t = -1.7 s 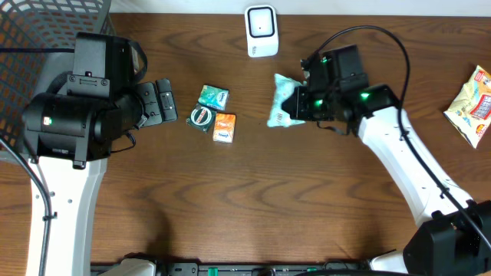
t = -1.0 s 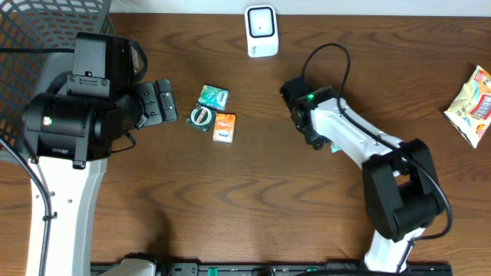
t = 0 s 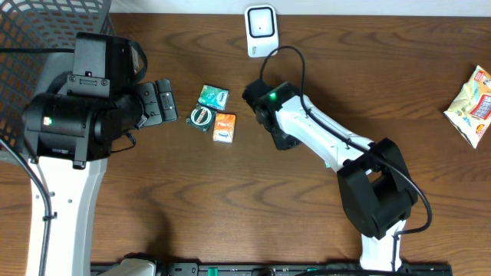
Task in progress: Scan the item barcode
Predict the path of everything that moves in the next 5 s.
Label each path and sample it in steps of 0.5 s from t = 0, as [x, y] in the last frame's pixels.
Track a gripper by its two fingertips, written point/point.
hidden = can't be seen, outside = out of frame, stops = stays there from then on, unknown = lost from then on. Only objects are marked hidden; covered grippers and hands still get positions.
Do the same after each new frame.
light teal pouch: [343, 144] [343, 144] [343, 144] [343, 144] [340, 145] [340, 135] hidden hidden [307, 146] stops
robot's right gripper: [304, 136]/[304, 135] [321, 132]/[338, 127] [326, 132]/[349, 128] [341, 125]/[363, 130] [333, 139]/[336, 140] [335, 128]/[335, 128] [318, 127]/[319, 127] [301, 143]/[320, 137] [287, 118]/[311, 114] [306, 144]/[323, 142] [307, 147]/[309, 147]

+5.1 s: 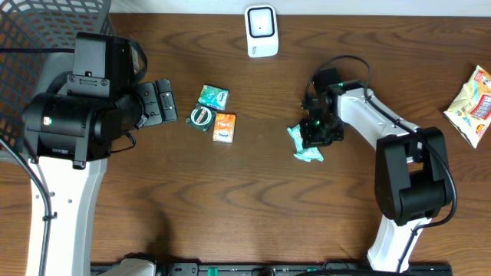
light teal pouch: [306, 143] [286, 51] [264, 21] [259, 17] [360, 43] [431, 71] [445, 88] stops
robot's right gripper: [306, 145]/[308, 145] [285, 50]/[288, 50] [263, 9]/[265, 10] [265, 24]/[267, 24] [366, 24]/[369, 24] [444, 67]/[455, 70] [392, 70]/[412, 80] [280, 78]/[296, 80] [217, 117]/[232, 113] [219, 122]/[235, 120] [232, 130]/[247, 128]

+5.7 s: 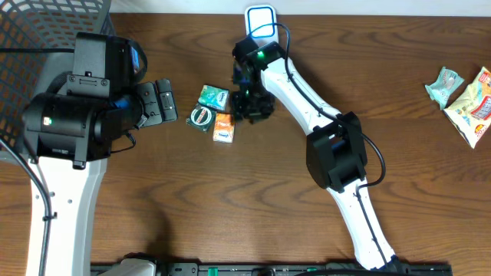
orange tissue pack: [224, 128] [228, 128] [239, 128] [240, 127] [243, 127] [255, 128] [258, 128] [260, 129] [262, 129] [270, 109] [273, 92]
robot's right gripper: [232, 123]/[248, 122] [225, 132]/[239, 131] [276, 134]/[292, 131] [258, 115]/[275, 112] [233, 122]/[247, 118] [272, 126]/[288, 120] [255, 117]/[270, 115] [250, 129]/[264, 128] [264, 131]/[264, 131] [278, 106]/[278, 106] [273, 93]/[273, 93]

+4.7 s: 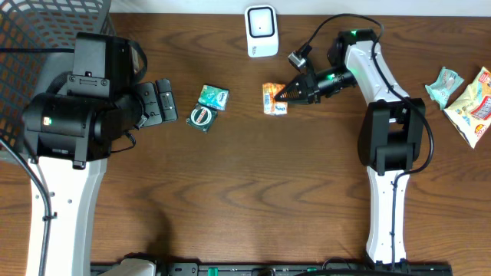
orange tissue pack: [275, 99] [272, 88] [266, 87] [263, 89] [264, 56] hidden hidden hidden hidden hidden hidden
robot's right gripper: [276, 98]/[276, 98] [274, 86]/[274, 86] [265, 85]/[265, 85] [262, 89]/[262, 89] [270, 58]/[270, 58] outside [263, 5]/[263, 5] [266, 21]/[266, 21] [269, 15]/[269, 15] [356, 22]/[356, 22] [458, 72]/[458, 72]

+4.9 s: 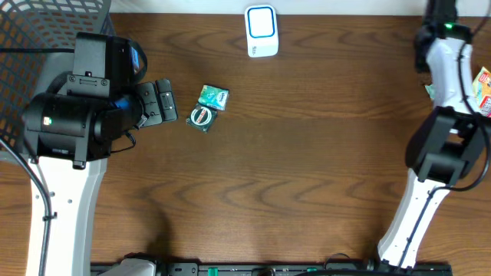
green tissue pack: [213, 97] [213, 97] [213, 97] [213, 97] [213, 97] [221, 104] [233, 116] [245, 127] [246, 132] [251, 140] [251, 141]
robot's right gripper: [449, 66]/[449, 66] [455, 80]/outside [407, 49]/[445, 57] [277, 32]/[301, 29] [210, 79]/[228, 71] [227, 104]/[237, 99] [250, 121]/[268, 111] [241, 128]/[254, 110] [249, 135]/[256, 127] [252, 146]/[265, 141] [248, 134]/[260, 130]

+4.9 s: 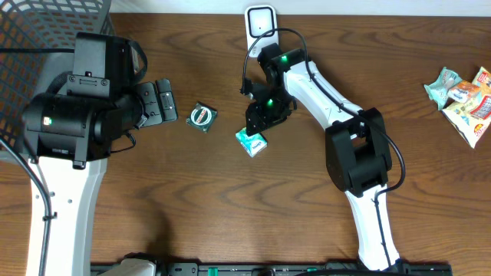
green tissue pack: [251, 141] [252, 140] [262, 122] [273, 103] [278, 93] [270, 97] [269, 97] [272, 77] [275, 52] [278, 15] hidden
robot's right gripper: [249, 133]/[260, 129] [254, 140]/[254, 140] [256, 124]/[256, 124] [277, 103]/[277, 103] [278, 96]/[278, 96] [272, 99]/[272, 99] [271, 99]/[271, 99] [268, 90]/[268, 90] [278, 57]/[278, 57] [283, 2]/[283, 2] [276, 19]/[276, 19]

